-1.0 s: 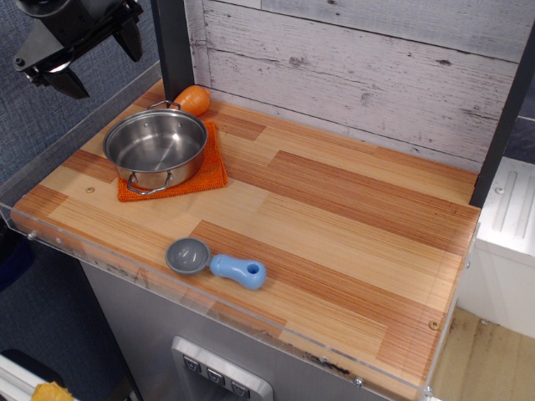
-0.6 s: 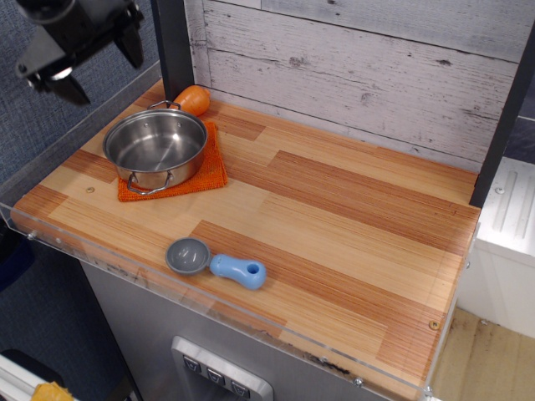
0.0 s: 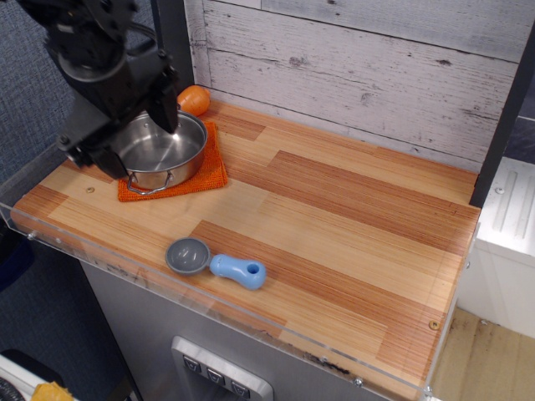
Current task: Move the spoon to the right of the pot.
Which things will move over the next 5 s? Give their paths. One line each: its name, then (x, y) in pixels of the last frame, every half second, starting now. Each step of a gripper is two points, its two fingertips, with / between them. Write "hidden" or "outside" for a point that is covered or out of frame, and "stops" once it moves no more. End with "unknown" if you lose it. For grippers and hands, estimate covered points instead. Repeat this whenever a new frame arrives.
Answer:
gray spoon with blue handle: (216, 263) (216, 263) (216, 263) (216, 263) (220, 264) (213, 250) (237, 191) (290, 166) (356, 169) (377, 176) (381, 177)
black robot gripper: (121, 177)/(172, 132) (161, 232)/(211, 184) (197, 278)/(248, 233) (221, 297)/(270, 255) (225, 293)/(256, 265) (216, 276)/(240, 254) (242, 219)/(264, 197) (295, 193)/(315, 172) (358, 194)/(376, 174) (377, 199)/(396, 181) (374, 204)/(406, 180)

